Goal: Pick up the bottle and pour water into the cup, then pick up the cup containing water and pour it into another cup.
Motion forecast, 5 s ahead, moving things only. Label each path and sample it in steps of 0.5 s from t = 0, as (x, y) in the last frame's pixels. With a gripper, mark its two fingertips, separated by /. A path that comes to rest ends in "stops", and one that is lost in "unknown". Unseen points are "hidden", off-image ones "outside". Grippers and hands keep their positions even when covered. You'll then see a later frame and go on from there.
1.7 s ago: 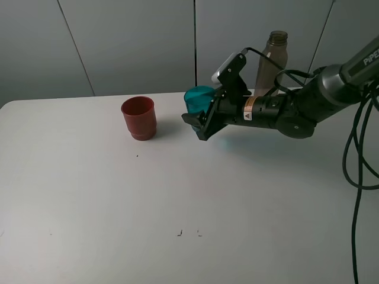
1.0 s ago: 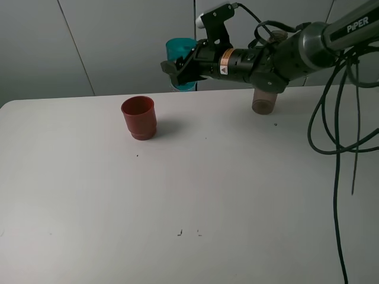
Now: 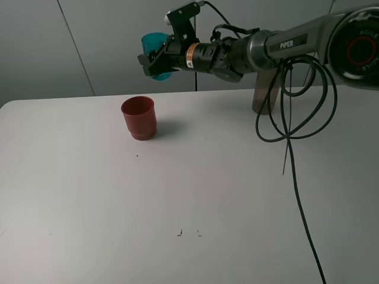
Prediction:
teal translucent cup: (158, 57) (153, 56) (150, 56) (152, 64) stops
black robot gripper: (139, 58)/(160, 51) (134, 61)/(155, 49) (132, 64)/(152, 48) (134, 74)/(153, 55) (136, 75)/(152, 54) (137, 76)/(150, 53) (139, 78)/(148, 52) (141, 79)/(146, 51) (143, 79)/(145, 51) (145, 80)/(143, 50) (148, 80)/(141, 50)

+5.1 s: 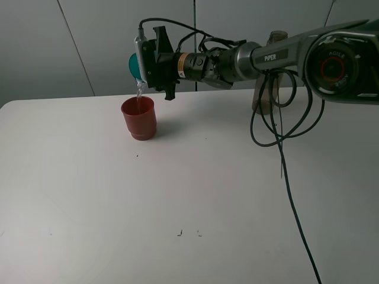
teal translucent cup: (149, 64) (149, 65) (148, 64) (147, 63) (143, 61) (143, 60) (151, 57) (176, 58) (211, 70) (245, 106) (274, 121)
black robot gripper: (149, 80)/(140, 50) (152, 79)/(138, 51) (155, 76)/(134, 51) (155, 73)/(132, 52) (152, 72)/(129, 50) (146, 72)/(133, 47) (138, 69)/(150, 46) (159, 66)/(177, 50) (190, 74)/(212, 64) (223, 110)/(246, 99) (251, 120)/(275, 113)

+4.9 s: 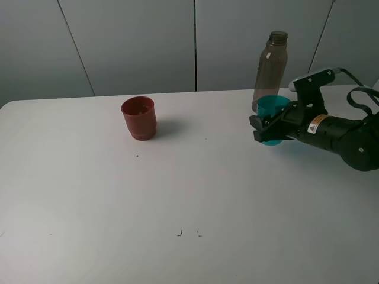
teal translucent cup: (273, 120) (276, 124) (279, 129) stops
black robot gripper: (250, 119)/(274, 112) (254, 123)/(278, 117) (258, 127)/(281, 121) (260, 130)/(288, 121) (266, 134)/(300, 122) (269, 137)/(307, 123) outside outside outside outside outside

